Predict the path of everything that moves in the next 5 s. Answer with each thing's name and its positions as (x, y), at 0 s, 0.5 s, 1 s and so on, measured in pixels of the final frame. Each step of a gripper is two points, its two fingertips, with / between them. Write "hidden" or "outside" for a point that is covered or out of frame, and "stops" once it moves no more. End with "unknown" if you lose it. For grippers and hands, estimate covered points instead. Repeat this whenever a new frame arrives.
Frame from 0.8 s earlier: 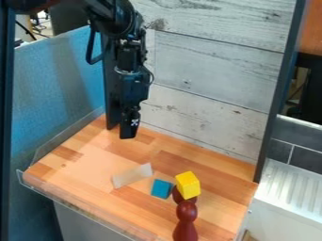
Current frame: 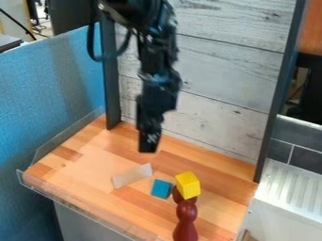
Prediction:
dark red wooden pawn: (186, 225) (186, 225) (186, 225) (186, 225) (183, 206) (179, 182) (176, 158) (153, 127) (131, 108) (129, 118) (127, 127)
black robot gripper: (147, 151)/(155, 133) (155, 180)/(165, 160) (164, 203)/(175, 181) (172, 219)/(185, 196) (173, 202)/(184, 182) (171, 177)/(180, 162) (169, 152)/(176, 141) (148, 122)/(154, 113) (128, 104)/(132, 96) (126, 113)/(130, 105) (124, 123)/(128, 114)

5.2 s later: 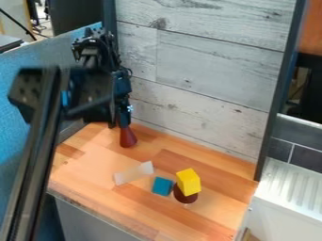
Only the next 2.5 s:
yellow cube: (189, 182) (166, 192) (143, 203) (133, 207) stops
black robot gripper: (123, 126)/(127, 118) (118, 107)/(117, 97) (112, 87)/(106, 76) (110, 79)/(102, 68) stops

